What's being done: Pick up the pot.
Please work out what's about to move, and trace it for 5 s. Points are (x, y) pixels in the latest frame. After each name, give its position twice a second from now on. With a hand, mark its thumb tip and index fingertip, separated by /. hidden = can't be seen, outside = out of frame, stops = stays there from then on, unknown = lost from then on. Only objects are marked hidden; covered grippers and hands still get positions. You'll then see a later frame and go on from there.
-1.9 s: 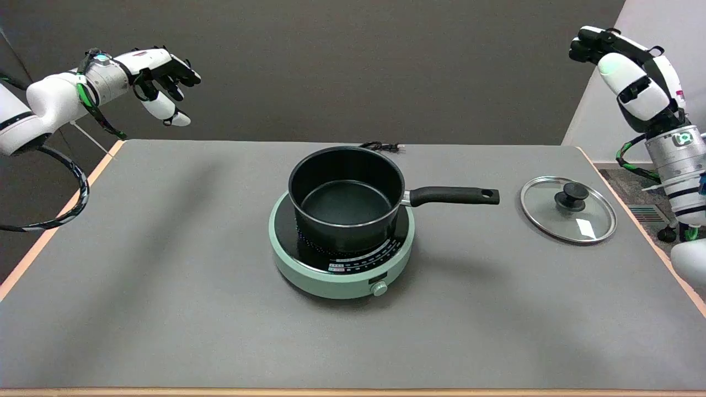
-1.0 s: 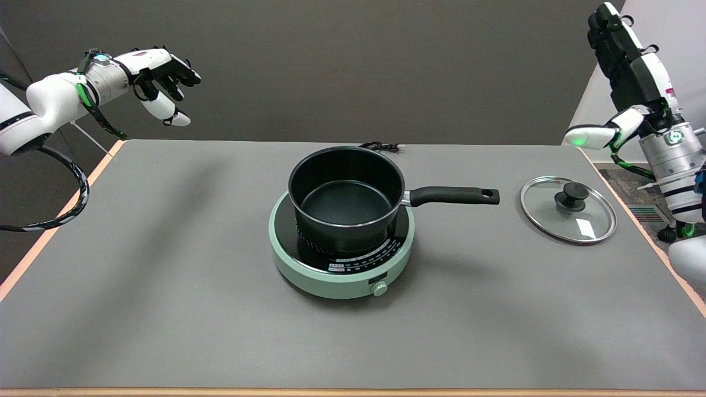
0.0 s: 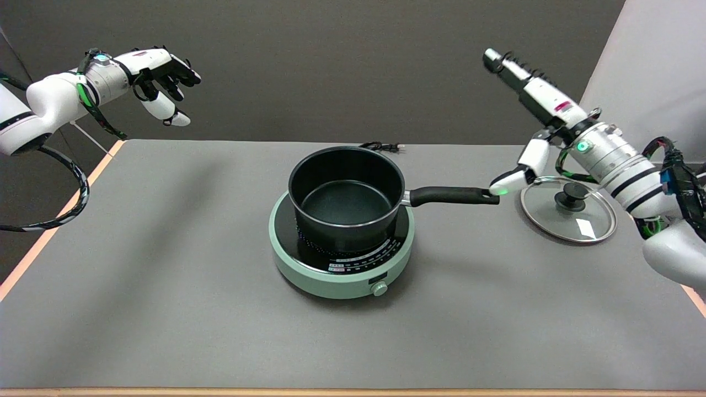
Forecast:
right robot hand: (493, 191)/(488, 54) (493, 137)/(510, 20) (503, 94)/(538, 0) (514, 106)/(549, 17) (503, 176)/(519, 59) (492, 246)/(490, 101) (458, 252)/(465, 104) (444, 257)/(459, 109) (443, 260)/(466, 115) (443, 263)/(472, 121) (441, 250)/(473, 115)

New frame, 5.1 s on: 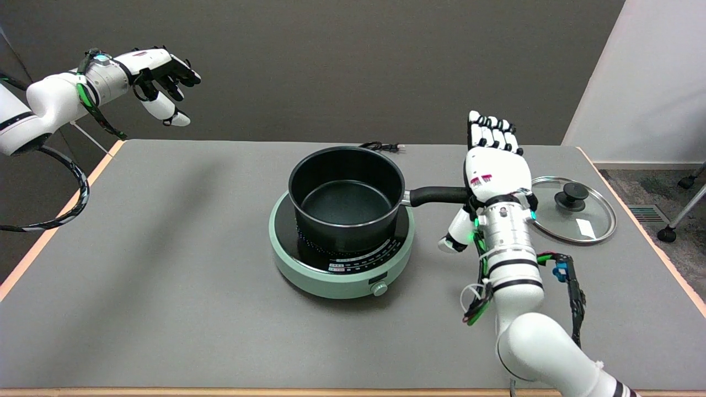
right robot hand: (441, 247)/(473, 114) (429, 228)/(456, 101) (418, 237)/(442, 106) (407, 236)/(429, 120) (410, 223)/(422, 163) (410, 230)/(424, 172) (410, 237)/(427, 182) (412, 242)/(430, 190) (421, 236)/(432, 192) (425, 230)/(432, 191) (421, 231)/(427, 190)

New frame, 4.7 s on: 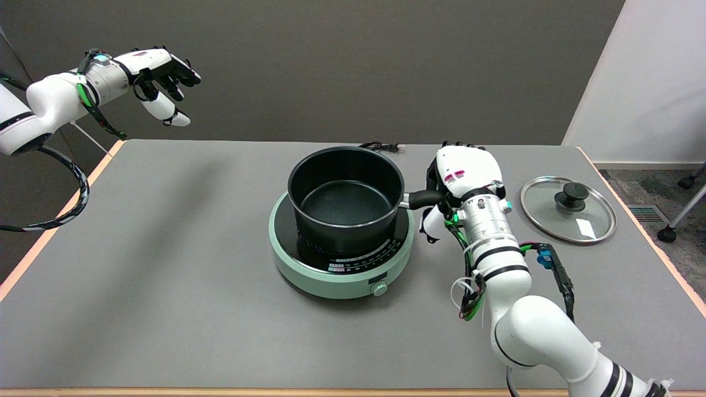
right robot hand: (425, 228)/(430, 190) (418, 232)/(424, 190) (411, 237)/(418, 190) (408, 247)/(416, 196) (411, 254)/(418, 202) (415, 255)/(422, 204) (419, 256)/(425, 207) (421, 256)/(427, 208) (422, 256)/(429, 208) (427, 248)/(433, 208) (433, 234)/(438, 208)

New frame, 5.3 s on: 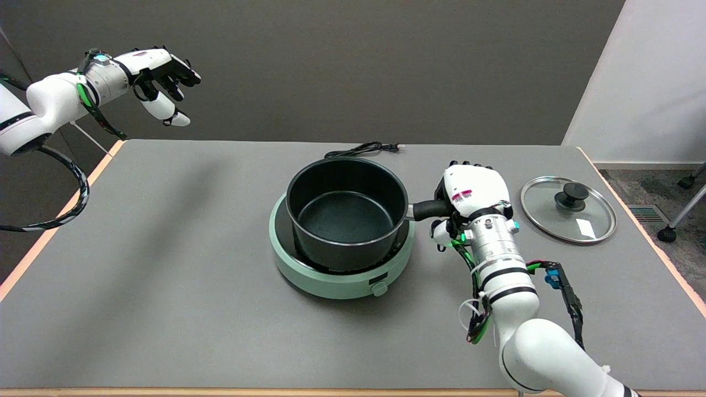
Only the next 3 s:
black saucepan: (357, 213) (354, 214) (349, 217) (347, 221) (351, 216) (372, 195) (398, 170)
right robot hand: (436, 227)/(439, 206) (427, 240)/(434, 205) (417, 238)/(431, 208) (420, 236)/(429, 208) (424, 226)/(434, 200) (442, 210)/(453, 184) (464, 192)/(477, 165)

